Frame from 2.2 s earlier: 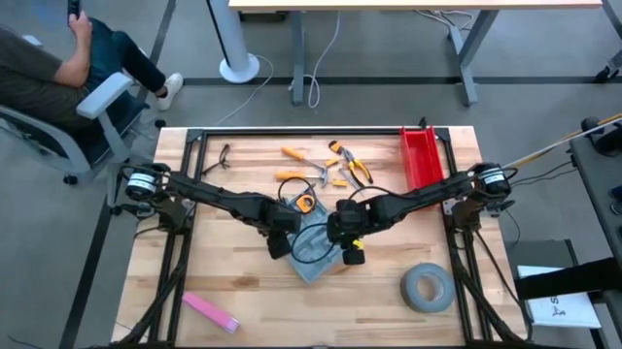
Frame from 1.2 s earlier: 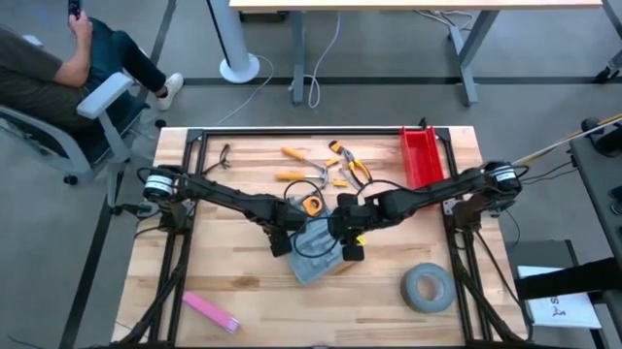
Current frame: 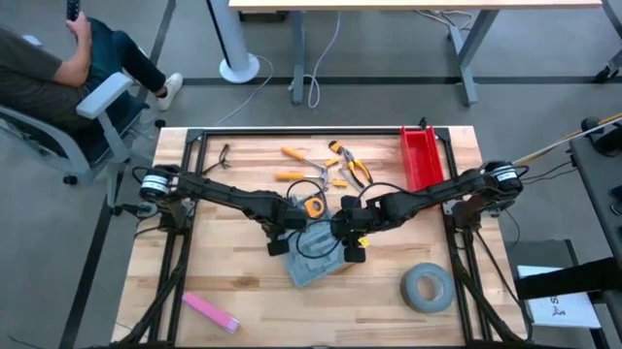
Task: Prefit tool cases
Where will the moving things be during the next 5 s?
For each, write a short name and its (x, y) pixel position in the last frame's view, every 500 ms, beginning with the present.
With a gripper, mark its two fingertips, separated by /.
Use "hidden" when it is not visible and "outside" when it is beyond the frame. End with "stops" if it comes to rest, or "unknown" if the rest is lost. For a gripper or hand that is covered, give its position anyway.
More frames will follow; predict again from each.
robot's left gripper: (276, 227)/(276, 227) (279, 228)/(279, 229) (277, 222)/(281, 232) (275, 223)/(277, 231) (277, 226)/(277, 227) (278, 233)/(278, 233) (281, 235)/(281, 235) (282, 231)/(282, 231) (282, 214)/(282, 214) (277, 181)/(277, 182) (257, 172)/(257, 172)
robot's right gripper: (337, 238)/(337, 231) (337, 239)/(337, 233) (335, 239)/(335, 232) (334, 239)/(334, 232) (337, 242)/(336, 236) (336, 242)/(336, 236) (342, 237)/(343, 233) (343, 238)/(344, 233) (341, 233)/(342, 228) (348, 222)/(348, 216) (348, 225)/(348, 220)

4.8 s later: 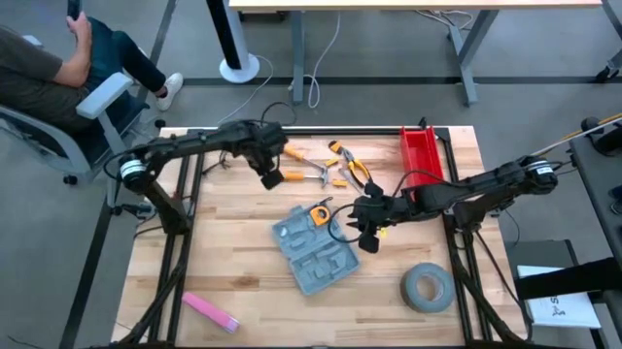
robot's left gripper: (267, 170)/(267, 170) (254, 171)/(255, 172) (255, 171)/(256, 172) (259, 173)/(265, 179) (290, 200)/(294, 207) (298, 216)/(301, 224) (295, 233)/(298, 241) (293, 240)/(296, 249) (287, 247)/(290, 256) stops
robot's right gripper: (348, 224)/(348, 218) (346, 225)/(347, 219) (346, 223)/(346, 218) (344, 223)/(345, 217) (344, 221)/(345, 216) (344, 227)/(345, 221) (338, 223)/(339, 217) (333, 206)/(334, 198) (329, 206)/(328, 197) stops

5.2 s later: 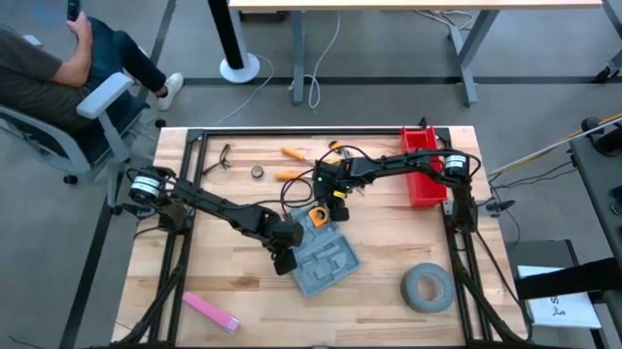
gray plastic tool case: (315, 250) (314, 252) (315, 259) (312, 265) (306, 270) stops
orange tape measure: (319, 216) (317, 217) (325, 227) (329, 237) (327, 245) (325, 238) (330, 218) (334, 197) (340, 184) (351, 181) (354, 200)
robot's left gripper: (286, 247)/(289, 257) (286, 246)/(289, 255) (286, 237)/(290, 247) (287, 234)/(291, 243) (287, 233)/(291, 243) (285, 233)/(288, 242) (290, 227)/(294, 238) stops
robot's right gripper: (327, 205)/(326, 198) (325, 207)/(325, 207) (326, 216)/(326, 216) (325, 229)/(325, 229) (324, 238)/(324, 238) (324, 238)/(324, 238) (328, 219)/(328, 219) (337, 186)/(337, 186) (344, 174)/(344, 174) (353, 178)/(353, 178) (356, 197)/(356, 197)

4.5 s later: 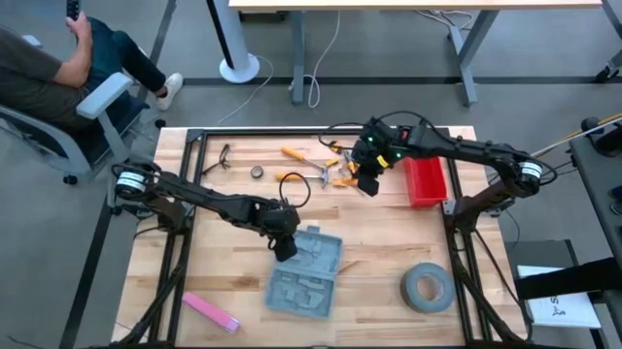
orange tape measure: (351, 181) (354, 200) (356, 201) stops
robot's left gripper: (290, 229)/(294, 239) (290, 229)/(294, 239) (290, 229)/(294, 240) (289, 230)/(293, 240) (288, 229)/(292, 240) (293, 228)/(297, 240) (294, 225)/(297, 236) (271, 248)/(274, 260) (273, 262)/(277, 272) (266, 258)/(271, 268) (270, 268)/(273, 277)
robot's right gripper: (353, 178)/(353, 178) (356, 197)/(356, 197) (362, 205)/(362, 205) (370, 209)/(370, 209) (373, 215)/(374, 210) (358, 209)/(358, 201) (364, 226)/(360, 216) (351, 263)/(351, 255) (340, 271)/(341, 265) (340, 268)/(341, 265) (343, 271)/(343, 270)

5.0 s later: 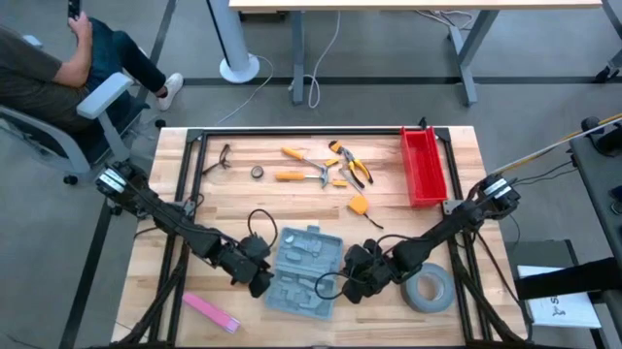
robot's left gripper: (270, 268)/(273, 277) (261, 268)/(263, 276) (262, 270)/(264, 276) (268, 272)/(270, 278) (273, 274)/(275, 280) (277, 249)/(280, 255) (275, 240)/(278, 246) (271, 239)/(274, 246) (272, 241)/(274, 248) (281, 244)/(283, 251) (279, 246)/(281, 253)
robot's right gripper: (343, 271)/(343, 270) (348, 278)/(348, 278) (342, 261)/(342, 261) (336, 241)/(336, 241) (324, 228)/(324, 228) (326, 271)/(326, 271) (321, 289)/(321, 289) (328, 294)/(328, 294) (330, 294)/(330, 294) (328, 295)/(328, 295) (335, 292)/(335, 292)

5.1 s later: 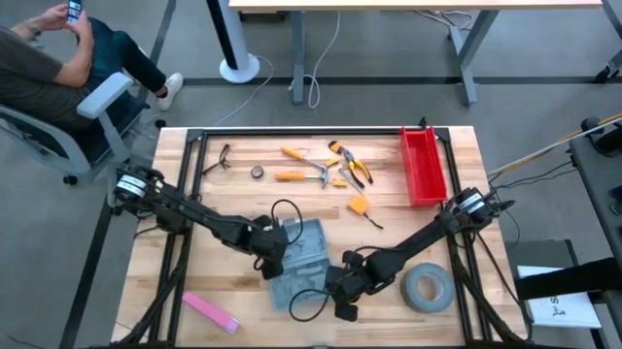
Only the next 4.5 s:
robot's left gripper: (278, 246)/(280, 253) (275, 253)/(277, 259) (279, 269)/(281, 276) (275, 264)/(277, 271) (279, 264)/(281, 271) (273, 261)/(274, 268) (272, 250)/(273, 253) (270, 249)/(270, 251) (271, 240)/(272, 242) (273, 233)/(274, 235)
robot's right gripper: (337, 290)/(337, 290) (338, 281)/(338, 281) (336, 257)/(336, 257) (337, 246)/(337, 246) (334, 273)/(334, 273) (335, 273)/(335, 273) (332, 264)/(332, 264) (332, 262)/(332, 262) (329, 251)/(329, 251) (332, 238)/(332, 238)

